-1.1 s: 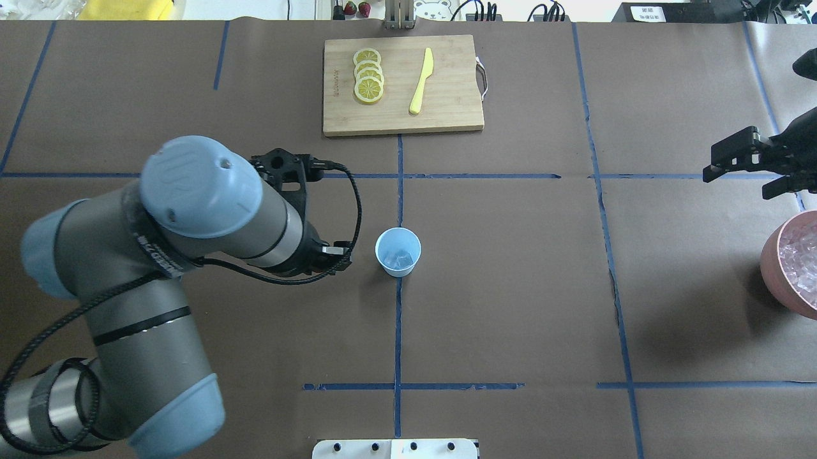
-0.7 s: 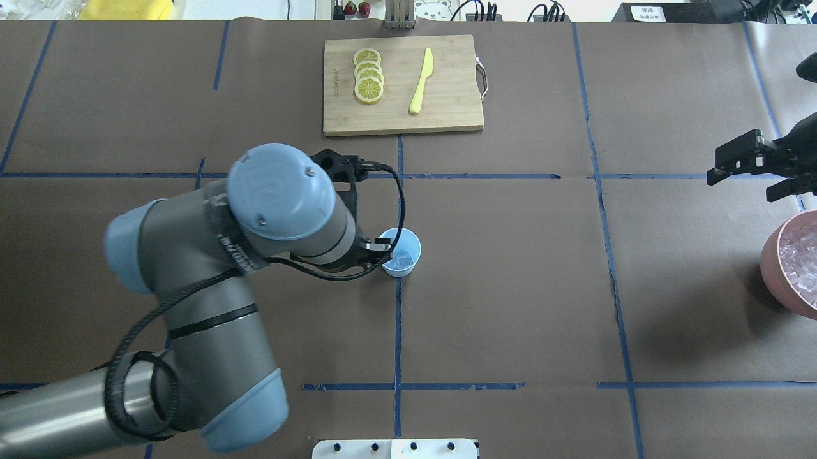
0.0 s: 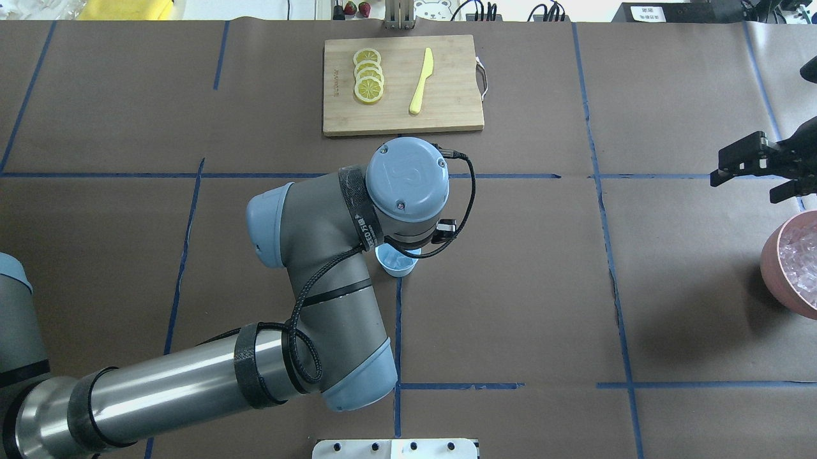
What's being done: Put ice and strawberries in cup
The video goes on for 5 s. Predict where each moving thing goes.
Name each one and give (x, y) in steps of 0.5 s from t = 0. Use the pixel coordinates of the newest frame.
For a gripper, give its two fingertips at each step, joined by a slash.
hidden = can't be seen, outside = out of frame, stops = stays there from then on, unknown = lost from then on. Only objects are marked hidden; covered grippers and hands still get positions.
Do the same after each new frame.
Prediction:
robot's left gripper: (399, 247)/(417, 247) (393, 249)/(411, 249) (384, 250)/(411, 250) (375, 249)/(420, 249) (347, 241)/(401, 242) (210, 209)/(268, 223) (6, 157)/(64, 181) outside outside outside outside
robot's right gripper: (710, 181)/(765, 196) (710, 181)/(765, 196) (710, 181)/(764, 196) (710, 180)/(765, 196) (724, 170)/(779, 186) (781, 146)/outside outside outside outside outside outside

